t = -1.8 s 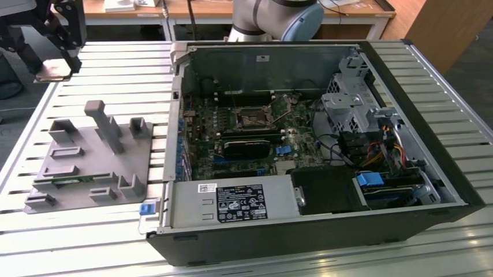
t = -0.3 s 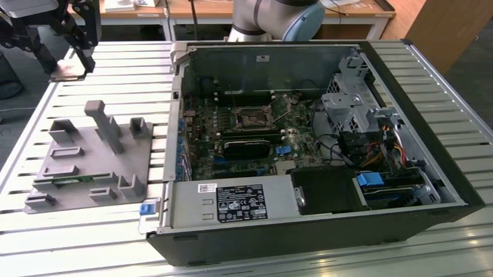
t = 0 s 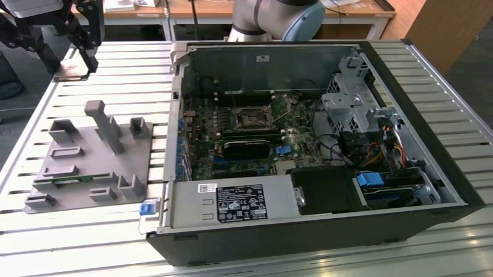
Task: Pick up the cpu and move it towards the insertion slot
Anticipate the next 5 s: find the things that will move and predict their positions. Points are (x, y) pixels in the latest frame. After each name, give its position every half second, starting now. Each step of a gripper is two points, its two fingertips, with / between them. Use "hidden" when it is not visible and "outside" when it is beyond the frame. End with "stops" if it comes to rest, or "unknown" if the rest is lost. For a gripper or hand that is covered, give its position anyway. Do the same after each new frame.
square metal CPU chip: (72, 70) (77, 70) (82, 70) (84, 70) (89, 70) (95, 69) (100, 69) (105, 69) (111, 69) (116, 69) (121, 68)
gripper: (90, 67)/(57, 68) (95, 67)/(62, 68) (100, 67)/(67, 68) (104, 67)/(71, 68) (108, 67)/(76, 68) (114, 67)/(81, 68) (119, 67)/(87, 68) (125, 67)/(92, 68) (129, 66)/(97, 67) (134, 66)/(102, 67) (139, 66)/(107, 67)

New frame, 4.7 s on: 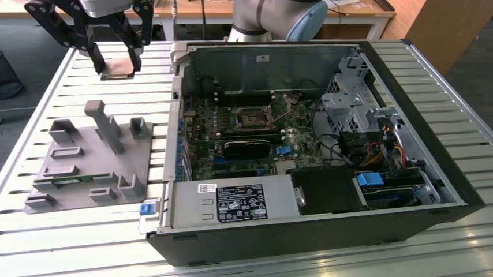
square metal CPU chip: (118, 68) (123, 68) (128, 68) (134, 68) (140, 68) (146, 68) (153, 68) (159, 67) (166, 67) (172, 67) (179, 67)
gripper: (136, 66)/(104, 67) (141, 66)/(109, 67) (146, 66)/(114, 67) (151, 66)/(120, 67) (158, 66)/(127, 67) (164, 66)/(133, 67) (169, 65)/(138, 66) (176, 65)/(146, 66) (183, 65)/(153, 66) (189, 65)/(159, 66) (195, 65)/(165, 66)

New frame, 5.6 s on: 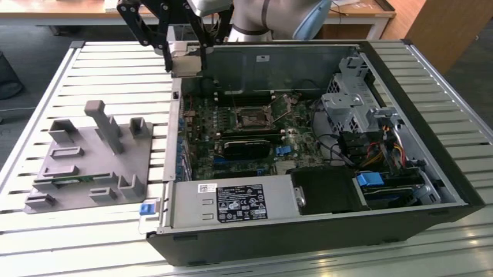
square metal CPU chip: (187, 66) (194, 66) (200, 66) (206, 66) (213, 66) (219, 65) (226, 64) (232, 63) (238, 62) (241, 60) (244, 57)
gripper: (203, 65)/(173, 66) (209, 65)/(179, 65) (215, 64)/(185, 65) (221, 64)/(192, 65) (227, 64)/(198, 65) (234, 63)/(205, 64) (240, 63)/(212, 64) (246, 62)/(217, 63) (251, 61)/(223, 61) (255, 59)/(227, 60) (258, 56)/(230, 57)

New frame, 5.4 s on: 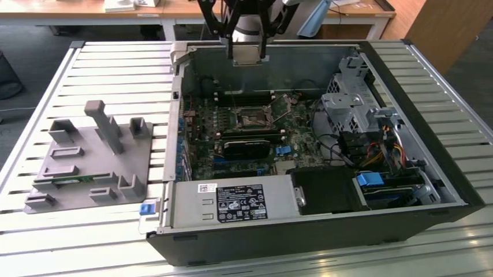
square metal CPU chip: (246, 55) (249, 53) (252, 50) (253, 48) (253, 45) (253, 42) (253, 40) (252, 37) (253, 35) (255, 33) (259, 33)
gripper: (259, 54)/(232, 55) (261, 52)/(235, 53) (263, 50)/(237, 50) (265, 47)/(239, 47) (266, 44)/(241, 45) (266, 41)/(241, 42) (265, 38)/(240, 38) (264, 35)/(240, 36) (263, 32)/(239, 33) (266, 32)/(242, 32) (270, 32)/(247, 32)

